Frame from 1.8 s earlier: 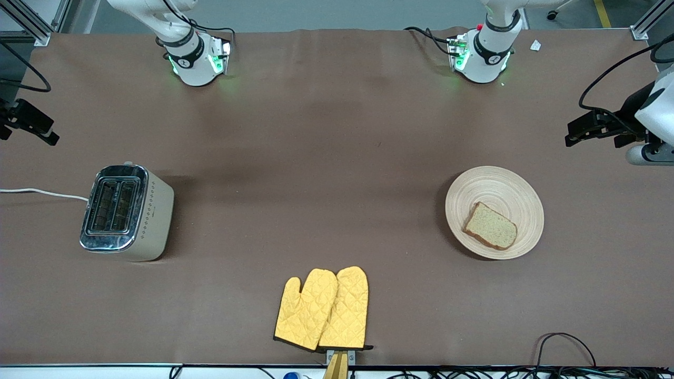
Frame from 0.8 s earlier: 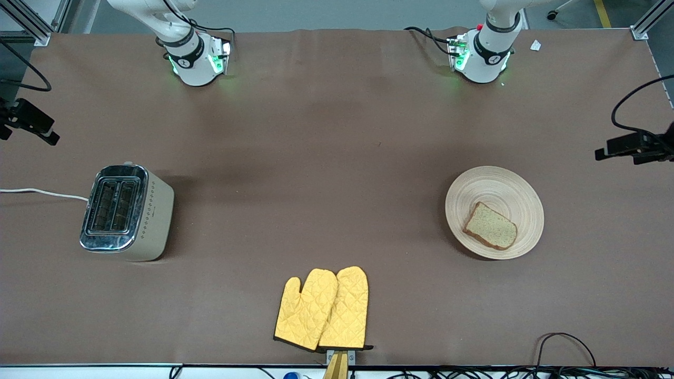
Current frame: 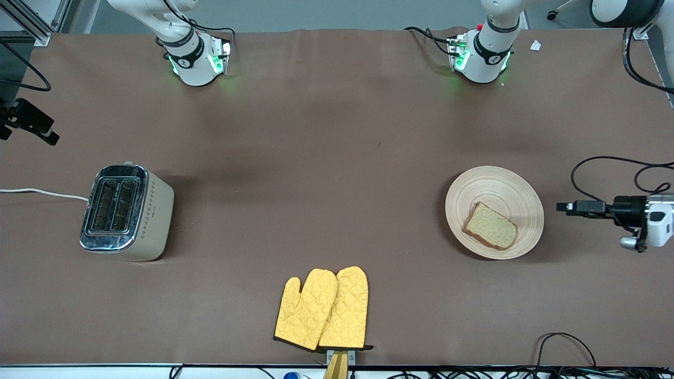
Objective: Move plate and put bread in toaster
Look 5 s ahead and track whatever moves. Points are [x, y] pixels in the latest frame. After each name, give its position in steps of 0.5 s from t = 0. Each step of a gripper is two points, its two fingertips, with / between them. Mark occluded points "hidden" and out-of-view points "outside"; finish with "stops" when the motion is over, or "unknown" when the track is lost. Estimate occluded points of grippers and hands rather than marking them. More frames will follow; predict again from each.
round wooden plate: [494, 213] [494, 213] [494, 213] [494, 213] [491, 212] [486, 211] [475, 214] [441, 220] [390, 229] [354, 229] [324, 226]
slice of bread: [491, 226] [491, 226] [491, 226] [491, 226] [487, 225] [479, 222] [467, 225] [432, 232] [383, 240] [348, 241] [320, 239]
robot's left gripper: [557, 207]/[566, 212] [547, 212]/[555, 218] [540, 211]/[546, 217] [536, 212]/[540, 217] [531, 212]/[532, 215] [528, 214]/[528, 215] [522, 215]/[522, 215] [482, 225]/[482, 226] [434, 231]/[434, 232] [393, 229]/[394, 229] [349, 219]/[351, 219]

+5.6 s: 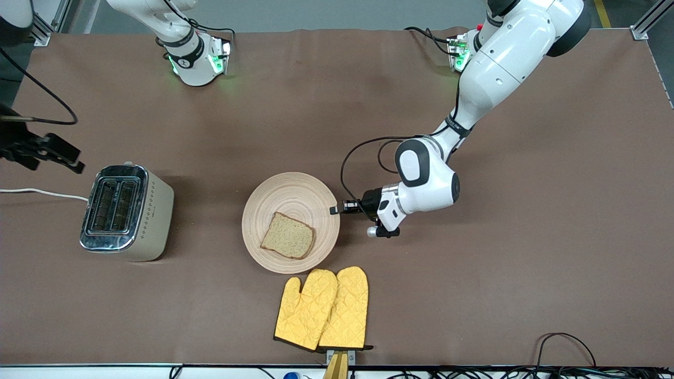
round wooden plate: [291, 222] [285, 208] [282, 197] [287, 198] stops
slice of bread: [288, 236] [281, 221] [277, 210] [283, 210] stops
robot's left gripper: [330, 211]/[332, 211] [325, 201]/[327, 201] [326, 192]/[327, 193] [329, 192]/[330, 192] [331, 193]/[332, 194] [329, 198]/[337, 201] [340, 206]/[358, 209] [378, 220]/[405, 221] [447, 226]/[481, 220] [499, 214]/[539, 207] [535, 184]/[580, 181]
robot's right gripper: [38, 166]/[80, 170] [146, 206]/[180, 210] [198, 220]/[228, 229] [214, 214]/[243, 223] [227, 208]/[254, 217] [243, 204]/[265, 211] [250, 204]/[265, 209] [260, 204]/[272, 208] [259, 205]/[271, 209] [263, 208]/[274, 212] [269, 210]/[273, 211]

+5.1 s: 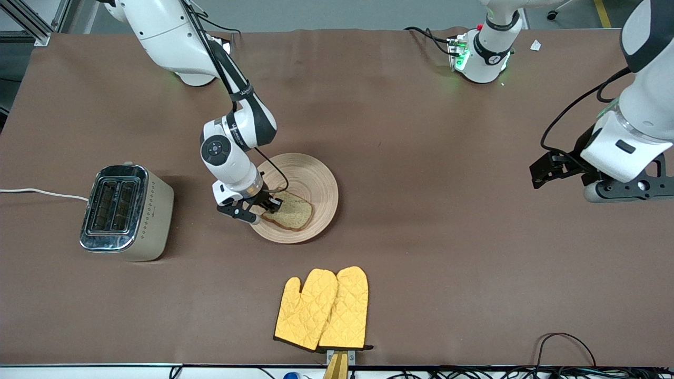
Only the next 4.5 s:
slice of bread: [288, 212] [234, 203] [182, 196] [133, 194] [84, 192] hidden hidden [121, 208] stops
robot's left gripper: [537, 184]/[582, 181] [564, 174]/[609, 171] [570, 170]/[616, 167] [573, 167]/[619, 165] [572, 144]/[618, 142] [571, 134]/[616, 133] [565, 134]/[610, 133] [561, 135]/[606, 133] stops
robot's right gripper: [269, 209]/[273, 211] [240, 205]/[243, 206] [129, 191]/[134, 191] [70, 191]/[75, 191] [77, 203]/[83, 203] [103, 207]/[107, 207] [86, 201]/[122, 205] [32, 166]/[73, 171] [34, 150]/[73, 153] [27, 151]/[68, 152]

